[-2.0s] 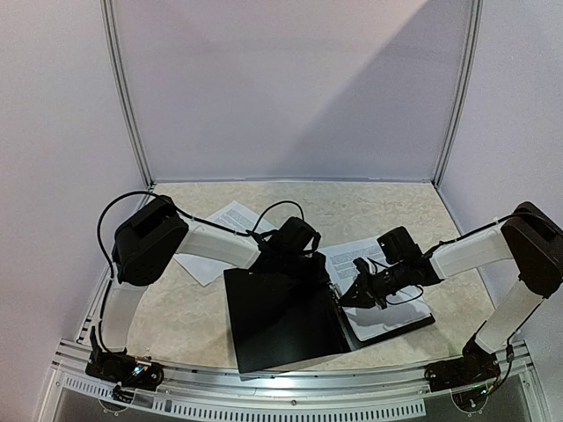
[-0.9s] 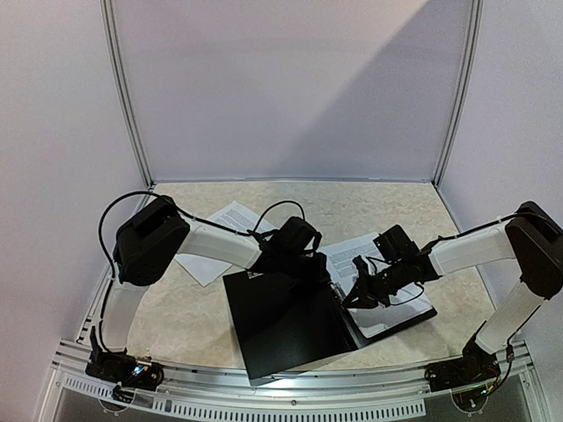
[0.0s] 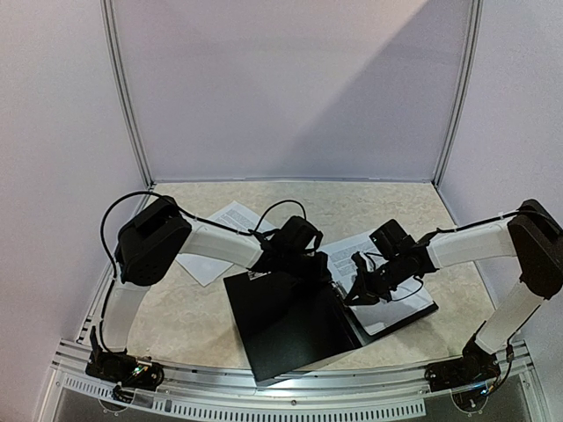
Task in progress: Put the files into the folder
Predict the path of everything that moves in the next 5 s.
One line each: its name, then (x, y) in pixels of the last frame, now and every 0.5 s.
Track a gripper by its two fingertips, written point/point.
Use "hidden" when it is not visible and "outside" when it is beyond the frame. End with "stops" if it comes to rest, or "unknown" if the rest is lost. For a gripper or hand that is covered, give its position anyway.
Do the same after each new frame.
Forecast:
black clip folder: (325, 299) (325, 298) (325, 298) (330, 295) (334, 294) stops
white printed paper sheets: (373, 279) (372, 276) (373, 277) (374, 268) (372, 258) (367, 252) (367, 251) stops
robot's left gripper: (328, 278)/(328, 278) (328, 278)/(328, 278) (328, 277)/(328, 277) (330, 275)/(330, 275) (331, 273)/(331, 273) (331, 273)/(331, 273) (331, 273)/(331, 273) (330, 270)/(330, 270) (299, 254)/(304, 254) (275, 275)/(280, 277) (269, 286)/(272, 288)
robot's right gripper: (348, 303)/(348, 303) (351, 304)/(351, 304) (349, 306)/(350, 306) (356, 296)/(357, 296) (365, 288)/(366, 288) (368, 282)/(369, 282) (378, 279)/(378, 279) (374, 250)/(381, 248) (409, 235)/(428, 238) (403, 238)/(422, 244) (405, 226)/(424, 232)

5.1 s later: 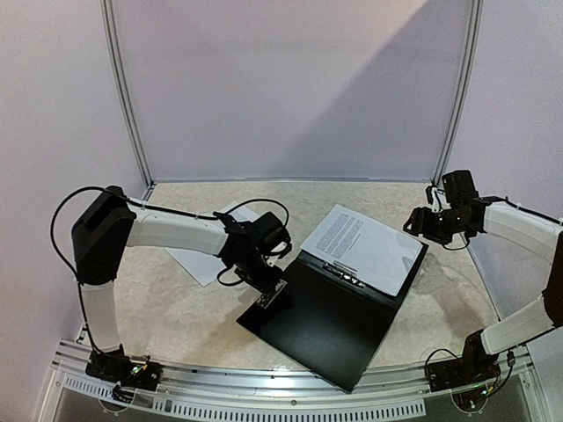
black clip folder: (337, 295) (313, 271) (315, 246) (318, 253) (318, 253) (318, 253) (323, 265) (339, 303) (347, 321) stops
white printed paper sheets: (363, 249) (346, 235) (345, 216) (344, 217) (344, 217) (344, 217) (360, 231) (382, 270) (391, 288) stops
robot's left gripper: (269, 286)/(271, 287) (248, 260)/(248, 260) (259, 216)/(260, 218) (255, 190)/(276, 203) (271, 189)/(294, 191) (287, 205)/(308, 207) (310, 218)/(326, 224) (333, 251)/(343, 263) (324, 257)/(336, 274) (309, 217)/(328, 234) (320, 218)/(340, 232)
robot's right gripper: (405, 227)/(424, 234) (401, 233)/(420, 239) (400, 233)/(418, 240) (394, 250)/(411, 258) (391, 258)/(408, 267) (389, 266)/(406, 276) (389, 250)/(407, 259) (407, 233)/(430, 240) (410, 271)/(436, 275) (402, 287)/(427, 289) (414, 262)/(441, 263)

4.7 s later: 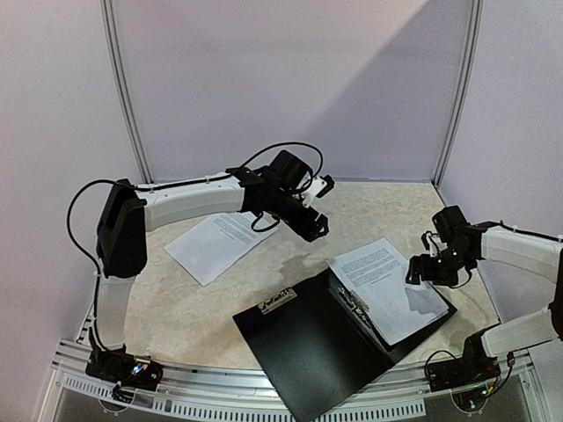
black clip folder: (346, 323) (346, 323) (346, 323) (347, 328) (350, 338) (350, 338) (350, 337) (340, 318) (339, 315) stops
white printed paper sheets: (387, 288) (388, 288) (390, 289) (394, 293) (397, 301) stops
robot's left gripper: (306, 215)/(326, 232) (326, 233)/(345, 245) (335, 254)/(351, 264) (335, 277)/(350, 291) (304, 262)/(327, 288) (365, 392)/outside (380, 387)/outside (310, 346)/(318, 384) (298, 337)/(306, 379) (303, 207)/(332, 226) (301, 237)/(327, 257)
robot's right gripper: (407, 279)/(433, 280) (417, 273)/(445, 274) (416, 280)/(443, 283) (413, 282)/(439, 286) (413, 279)/(440, 282) (414, 271)/(442, 276) (415, 255)/(444, 261) (412, 259)/(441, 265) (409, 267)/(436, 274) (410, 286)/(439, 294) (416, 310)/(448, 316)

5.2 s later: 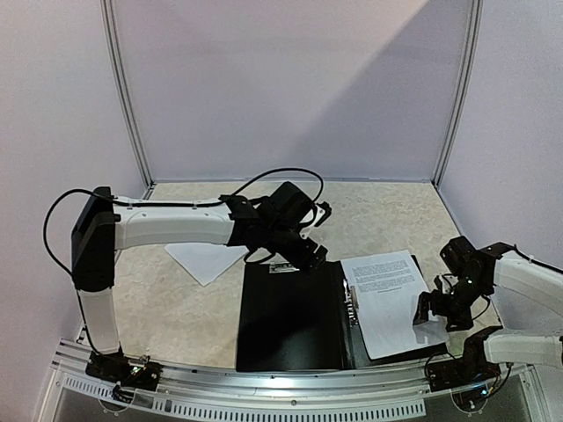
robot's left gripper: (298, 241)/(323, 261) (301, 240)/(326, 260) (326, 207)/(351, 223) (340, 236)/(358, 248) (351, 251)/(364, 262) (350, 261)/(361, 272) (347, 259)/(359, 271) (343, 255)/(355, 267) (326, 250)/(340, 262) (305, 203)/(327, 210) (315, 225)/(336, 229)
robot's right gripper: (414, 322)/(446, 329) (413, 327)/(444, 335) (412, 285)/(440, 292) (379, 292)/(397, 296) (374, 314)/(395, 306) (363, 354)/(380, 318) (366, 361)/(373, 319) (369, 369)/(371, 328) (370, 356)/(370, 316) (364, 351)/(373, 309) (360, 286)/(389, 268)

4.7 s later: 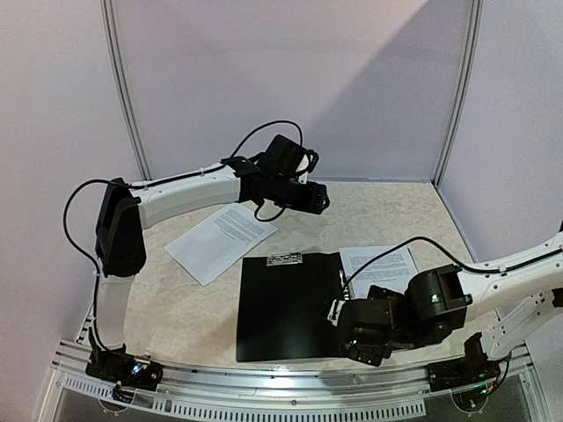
robot's left gripper: (306, 201)/(328, 204) (316, 236)/(337, 239) (329, 253)/(346, 255) (334, 266)/(348, 268) (338, 272)/(350, 274) (340, 274)/(351, 275) (340, 267)/(351, 268) (349, 281)/(359, 284) (349, 282)/(361, 288) (319, 220)/(337, 222) (309, 264)/(323, 265)
robot's right gripper: (353, 344)/(369, 301) (374, 263)/(393, 260) (379, 281)/(381, 281) (375, 288)/(375, 288) (375, 298)/(375, 298) (372, 297)/(372, 297) (372, 297)/(372, 297) (372, 297)/(372, 297) (373, 297)/(374, 297) (364, 277)/(372, 279) (340, 281)/(350, 284)

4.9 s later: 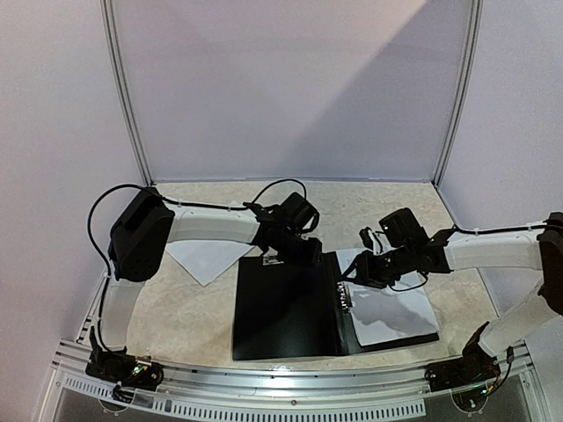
robot's left gripper: (308, 262)/(323, 263) (316, 268)/(330, 269) (318, 269)/(332, 270) (328, 279)/(340, 280) (332, 284)/(339, 284) (338, 285)/(340, 285) stops
robot's right gripper: (343, 278)/(354, 281) (338, 285)/(343, 288) (339, 290)/(342, 292) (343, 298)/(344, 299) (343, 298)/(343, 299) (343, 299)/(343, 300) (343, 302)/(344, 303) (342, 305)/(343, 305) (340, 307)/(342, 308) (343, 311)/(343, 312) (346, 314)/(346, 314)

